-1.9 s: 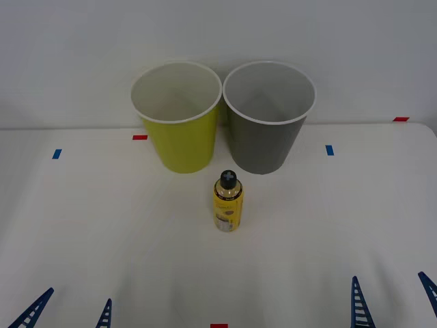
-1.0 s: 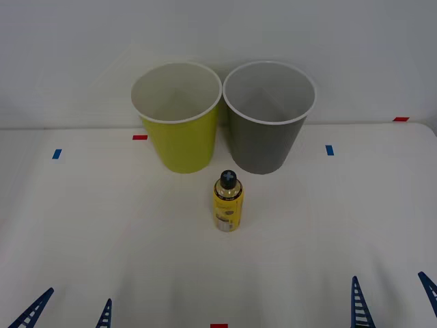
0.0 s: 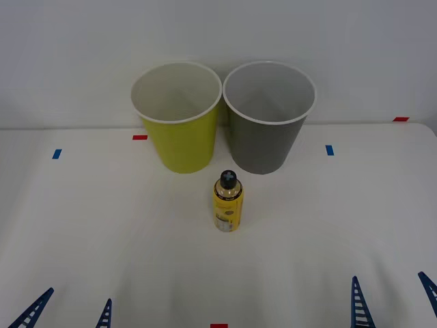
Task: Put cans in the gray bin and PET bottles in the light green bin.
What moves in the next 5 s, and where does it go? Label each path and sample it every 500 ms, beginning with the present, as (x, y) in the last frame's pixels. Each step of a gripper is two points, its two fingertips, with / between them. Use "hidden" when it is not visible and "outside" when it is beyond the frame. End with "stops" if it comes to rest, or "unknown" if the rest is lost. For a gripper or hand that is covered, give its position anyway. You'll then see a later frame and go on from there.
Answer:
yellow-labelled PET bottle with black cap: (228, 202) (228, 202) (228, 202) (228, 202) (228, 202) (228, 202) (228, 202) (228, 202) (228, 202) (230, 204) (216, 197)
robot's left gripper: (107, 302)/(53, 292) (107, 302)/(53, 292) (107, 305)/(54, 295) (151, 284)/(107, 257) (191, 267)/(155, 234) (216, 247)/(184, 213) (232, 235)/(199, 202) (241, 218)/(208, 188) (256, 210)/(222, 182) (254, 200)/(234, 184) (250, 196)/(242, 189)

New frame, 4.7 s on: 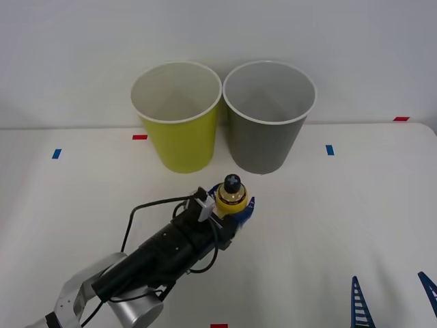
yellow-labelled PET bottle with black cap: (231, 204) (209, 194) (187, 183) (161, 167) (129, 117) (122, 45) (145, 18) (166, 22) (175, 79) (174, 117) (169, 124)
robot's left gripper: (251, 197)/(239, 187) (249, 196)/(242, 189) (227, 187)/(219, 180) (186, 166)/(177, 159) (152, 122)/(141, 115) (137, 34)/(124, 31) outside outside (188, 0)/outside outside (171, 64)/(118, 51)

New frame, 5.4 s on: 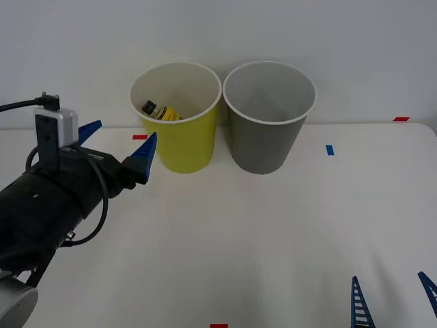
robot's left gripper: (154, 131)/(103, 119) (148, 170)/(100, 165) (152, 202)/(109, 193) (150, 226)/(108, 214) (131, 255)/(82, 243) (119, 274)/(68, 264) (111, 280)/(58, 271) stops

